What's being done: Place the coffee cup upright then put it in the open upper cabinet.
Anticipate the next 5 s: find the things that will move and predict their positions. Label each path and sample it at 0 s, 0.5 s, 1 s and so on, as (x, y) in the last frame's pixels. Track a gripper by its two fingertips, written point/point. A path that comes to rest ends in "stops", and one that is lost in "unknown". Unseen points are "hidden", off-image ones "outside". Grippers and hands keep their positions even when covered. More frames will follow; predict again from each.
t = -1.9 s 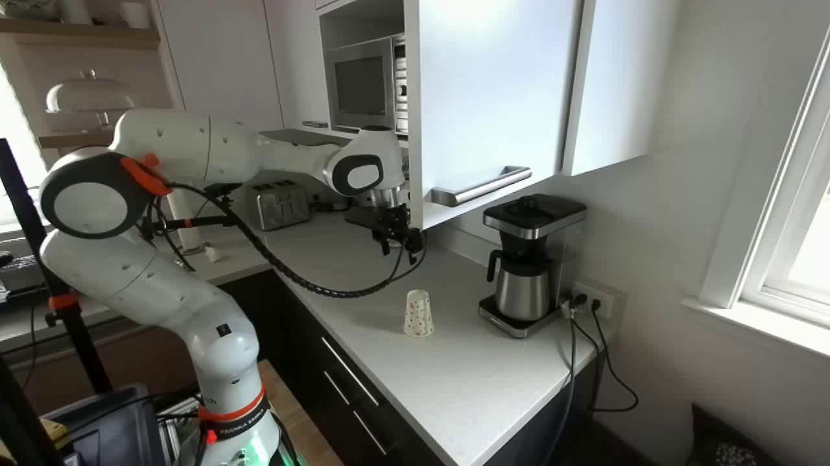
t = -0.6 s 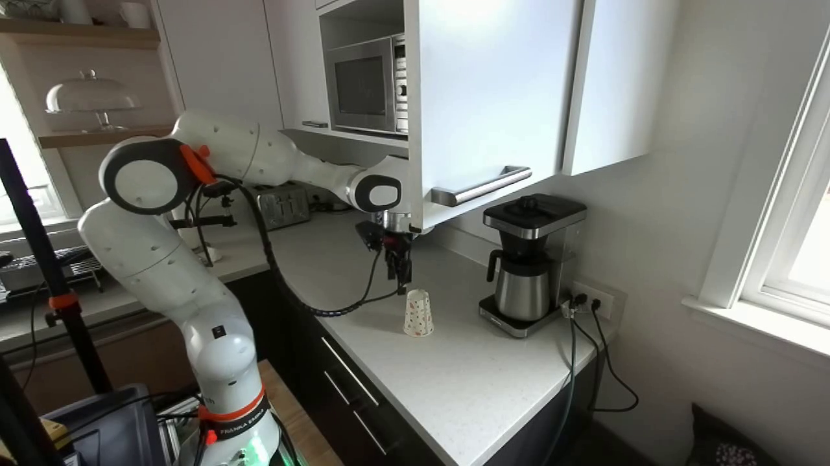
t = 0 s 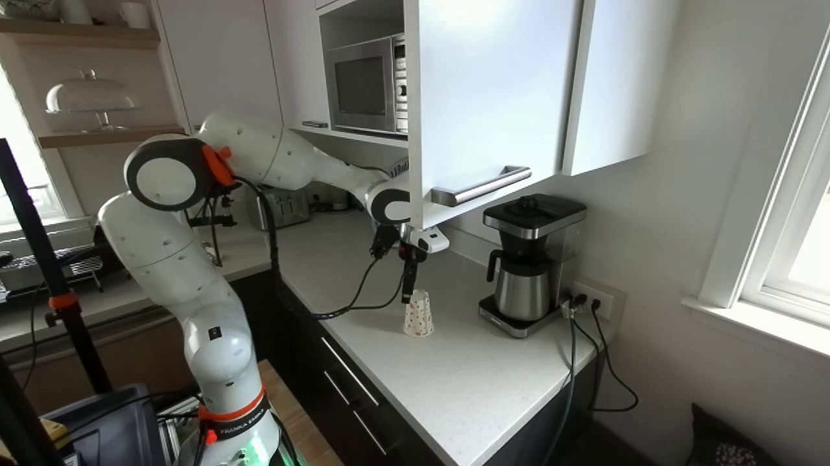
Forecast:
gripper: (406, 303)/(408, 285) (409, 308)/(414, 288) (412, 306)/(418, 285) (408, 312)/(414, 293) (412, 311)/(414, 298) (416, 294)/(417, 286) (407, 294)/(408, 289) (404, 304)/(406, 300) (404, 307)/(407, 300) (413, 312)/(418, 301) (421, 318)/(429, 301)

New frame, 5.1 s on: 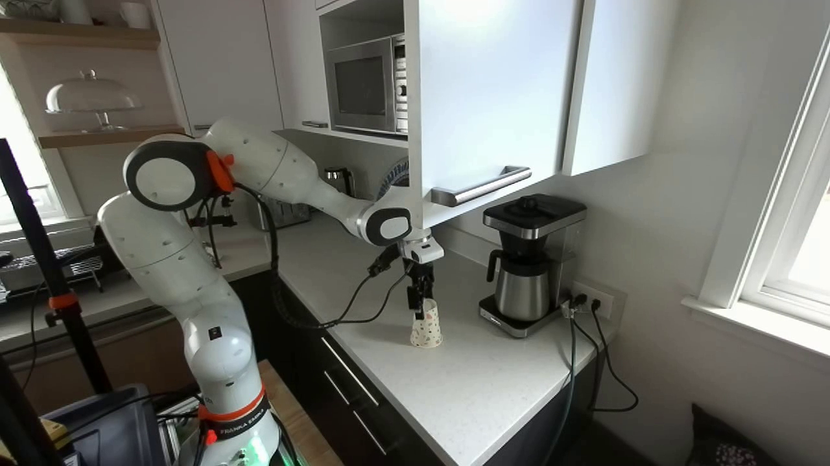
patterned paper coffee cup: (425, 324) (425, 324) (425, 324) (425, 324) (423, 325) (424, 316) (429, 300) (430, 307) (430, 313) (428, 316) (431, 323)
gripper: (421, 319)/(429, 301) (425, 326)/(434, 307) (429, 327)/(439, 305) (425, 326)/(435, 304) (421, 323)/(429, 308) (423, 313)/(429, 300) (426, 294)/(429, 285) (424, 299)/(428, 292) (422, 309)/(428, 301) stops

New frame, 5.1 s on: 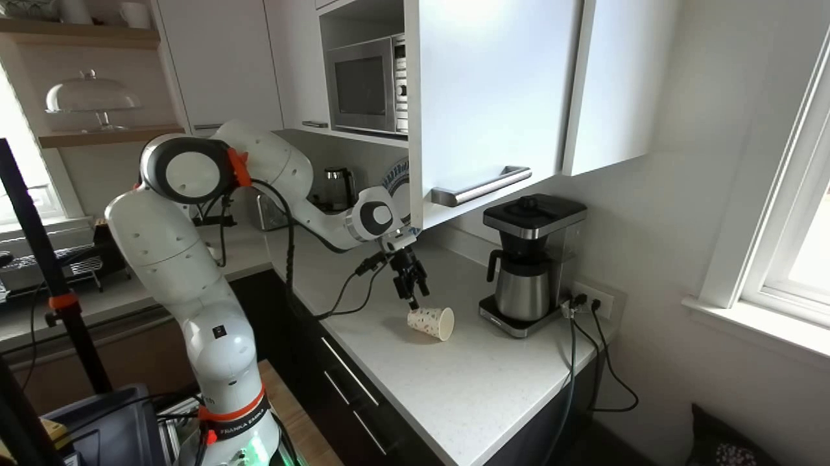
patterned paper coffee cup: (432, 324) (432, 324) (432, 324) (432, 324) (432, 324) (432, 324) (430, 323) (425, 322) (423, 321) (421, 320) (414, 317)
gripper: (417, 308)/(427, 295) (430, 300)/(437, 283) (431, 313)/(437, 293) (434, 330)/(441, 309) (433, 350)/(444, 328) (429, 348)/(446, 327) (427, 341)/(441, 326) (432, 330)/(435, 327) (432, 324)/(434, 321) (422, 331)/(435, 314) (409, 338)/(425, 315)

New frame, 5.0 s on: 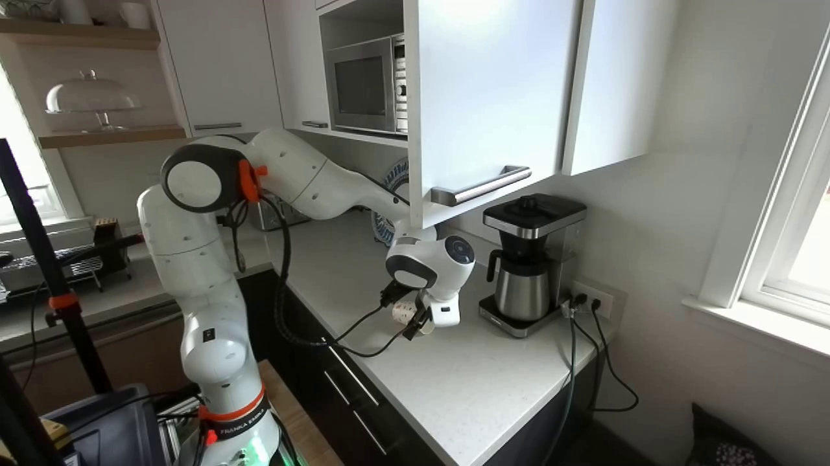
patterned paper coffee cup: (414, 317) (404, 312) (399, 306) (403, 291) (403, 276) (421, 259) (438, 243) (450, 232) hidden hidden hidden
gripper: (409, 338)/(425, 315) (400, 329)/(413, 311) (397, 317)/(401, 313) (405, 304)/(405, 303) (410, 283)/(410, 282) (416, 268)/(415, 268) (432, 256)/(432, 255) (465, 209)/(465, 208) (474, 160)/(474, 160) (477, 132)/(475, 131) (485, 109)/(484, 109)

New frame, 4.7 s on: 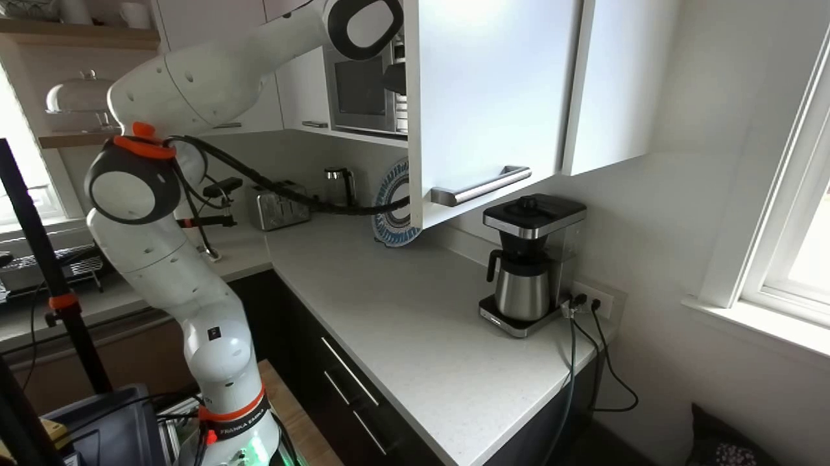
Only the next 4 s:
gripper: (479, 124)/(477, 124) (487, 107)/(486, 107) (487, 99)/(486, 98) (495, 90)/(494, 90) (500, 97)/(499, 96) (507, 102)/(501, 97) (516, 102)/(502, 84) (516, 81)/(500, 61) (491, 62)/(470, 47)

